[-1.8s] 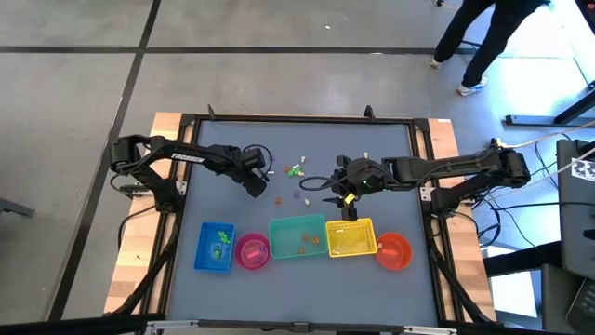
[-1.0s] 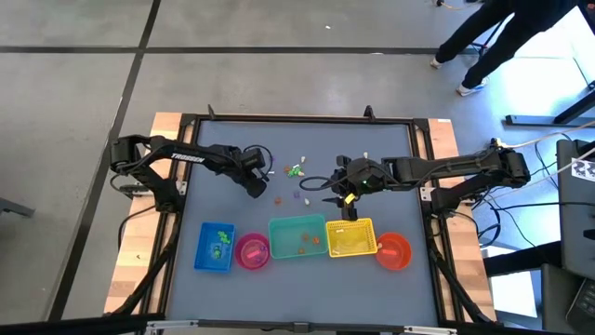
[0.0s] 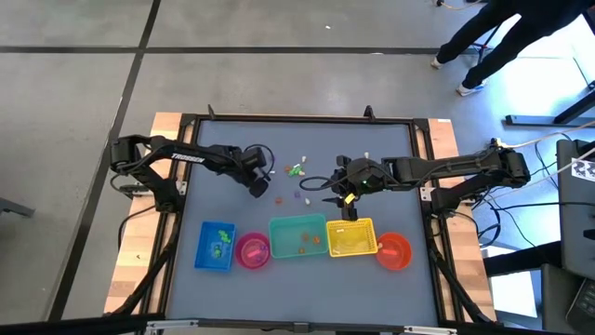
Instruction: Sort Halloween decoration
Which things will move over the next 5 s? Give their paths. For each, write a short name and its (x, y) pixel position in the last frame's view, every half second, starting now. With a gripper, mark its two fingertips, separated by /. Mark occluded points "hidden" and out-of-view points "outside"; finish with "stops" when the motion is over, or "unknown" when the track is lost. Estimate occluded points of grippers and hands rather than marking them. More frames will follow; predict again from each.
small white bone: (267, 178) hidden hidden hidden hidden hidden hidden (341, 241) stops
robot's left gripper: (254, 180)/(254, 180) (277, 181)/(277, 181) (304, 184)/(304, 185) (326, 212)/(326, 213) (344, 228)/(344, 229) (343, 230)/(343, 231) (341, 228)/(343, 234) (342, 218)/(343, 224) (330, 179)/(331, 186) (305, 166)/(307, 173) (304, 167)/(306, 174)
robot's right gripper: (323, 200)/(322, 187) (323, 200)/(322, 187) (321, 199)/(321, 186) (317, 197)/(316, 184) (324, 197)/(323, 183) (335, 187)/(335, 174) (358, 165)/(361, 152) (364, 171)/(366, 160) (360, 186)/(361, 175) (358, 196)/(357, 185) (357, 196)/(355, 186)

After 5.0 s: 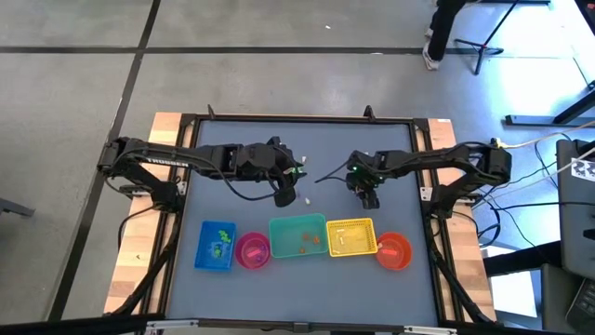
robot's left gripper: (304, 167)/(306, 174) (304, 167)/(306, 174) (304, 167)/(306, 174) (304, 167)/(306, 174) (292, 159)/(294, 166) (264, 156)/(266, 164) (246, 156)/(248, 163) (248, 154)/(250, 161) (248, 154)/(250, 161) (248, 154)/(250, 161) (256, 147)/(260, 155)
robot's right gripper: (357, 196)/(355, 186) (356, 197)/(355, 187) (357, 195)/(356, 190) (356, 194)/(356, 191) (353, 191)/(353, 187) (316, 194)/(315, 189) (279, 228)/(277, 223) (255, 246)/(253, 241) (256, 250)/(251, 240) (260, 253)/(254, 238) (278, 225)/(273, 210)

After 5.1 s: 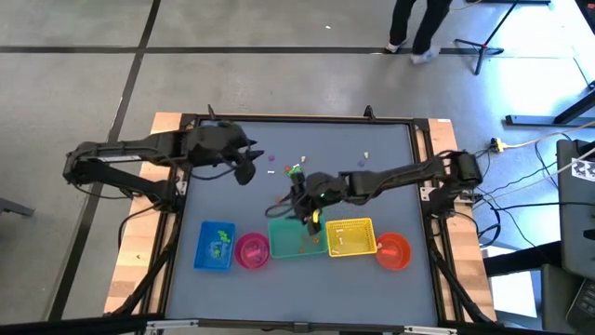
robot's left gripper: (258, 143)/(263, 152) (268, 127)/(276, 135) (273, 140)/(277, 149) (273, 149)/(276, 158) (273, 151)/(276, 160) (271, 155)/(274, 163) (270, 157)/(272, 163) stops
robot's right gripper: (285, 217)/(281, 202) (319, 192)/(319, 177) (323, 192)/(323, 177) stops

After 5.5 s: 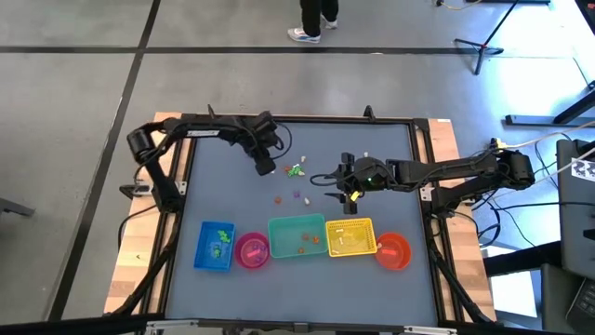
robot's left gripper: (268, 162)/(268, 162) (273, 208)/(273, 208) (264, 241)/(264, 242) (257, 241)/(259, 246) (260, 237)/(263, 244) (261, 235)/(264, 243) stops
robot's right gripper: (325, 193)/(325, 178) (325, 193)/(325, 178) (325, 193)/(325, 178) (325, 193)/(325, 178) (317, 187)/(318, 172) (301, 169)/(304, 155) (300, 171)/(304, 160) (297, 175)/(301, 165) (298, 178)/(302, 168) stops

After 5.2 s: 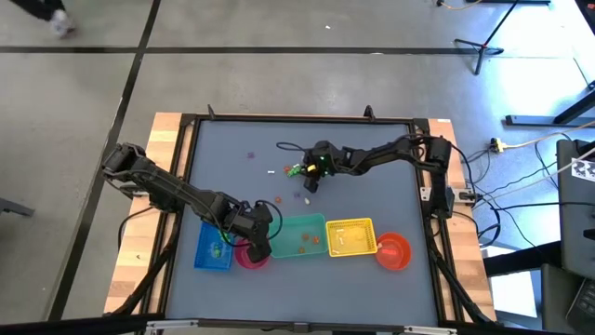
robot's left gripper: (263, 233)/(266, 240) (263, 233)/(266, 240) (271, 220)/(275, 228) (296, 198)/(299, 207) stops
robot's right gripper: (300, 174)/(302, 170) (307, 176)/(309, 172) (325, 189)/(325, 185) (361, 226)/(360, 222) (390, 249)/(389, 244) (392, 250)/(390, 244) (392, 250)/(390, 245) (385, 240)/(384, 233) (387, 242)/(386, 236) (377, 200)/(376, 193) (366, 154)/(369, 149)

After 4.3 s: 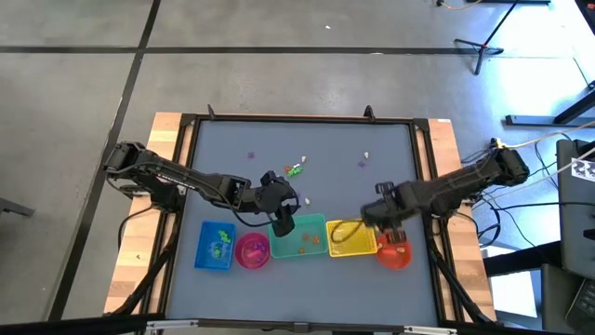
robot's right gripper: (383, 220)/(382, 214) (366, 167)/(368, 161) (369, 153)/(377, 145) (361, 156)/(371, 150) (362, 155)/(373, 149) (362, 159)/(372, 153) (363, 159)/(369, 155) (364, 159)/(368, 157) (364, 159)/(367, 157) (371, 159)/(373, 157) (374, 186)/(376, 184)

